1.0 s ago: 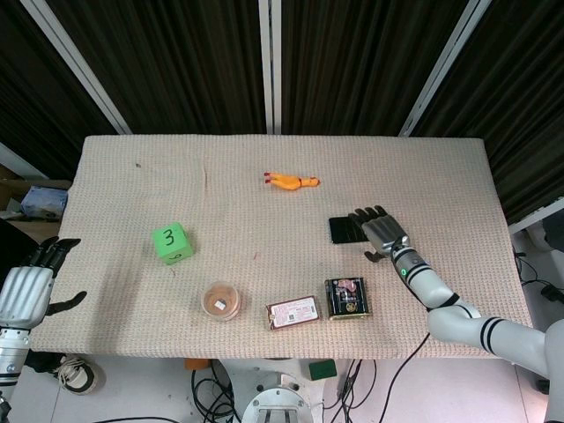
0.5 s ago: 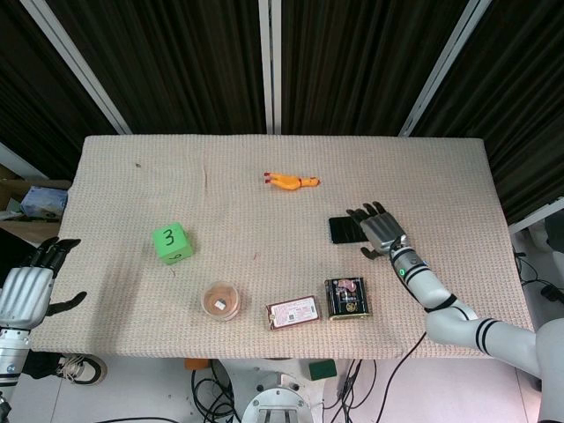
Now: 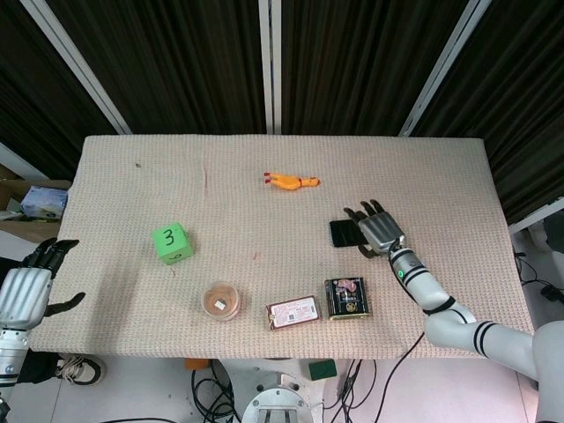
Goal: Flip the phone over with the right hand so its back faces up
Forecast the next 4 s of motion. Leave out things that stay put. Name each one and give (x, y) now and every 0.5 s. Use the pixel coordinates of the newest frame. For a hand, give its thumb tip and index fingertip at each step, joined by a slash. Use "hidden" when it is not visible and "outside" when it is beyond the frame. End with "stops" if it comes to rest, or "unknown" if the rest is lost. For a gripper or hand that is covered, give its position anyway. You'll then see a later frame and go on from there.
right robot hand: (360, 246)/(345, 209) (360, 248)/(345, 211) (359, 248)/(345, 214) (356, 244)/(345, 219) (358, 234)/(352, 219) (362, 241)/(356, 226) (361, 232)/(350, 207) (395, 245)/(392, 203) (447, 275)/(456, 229)

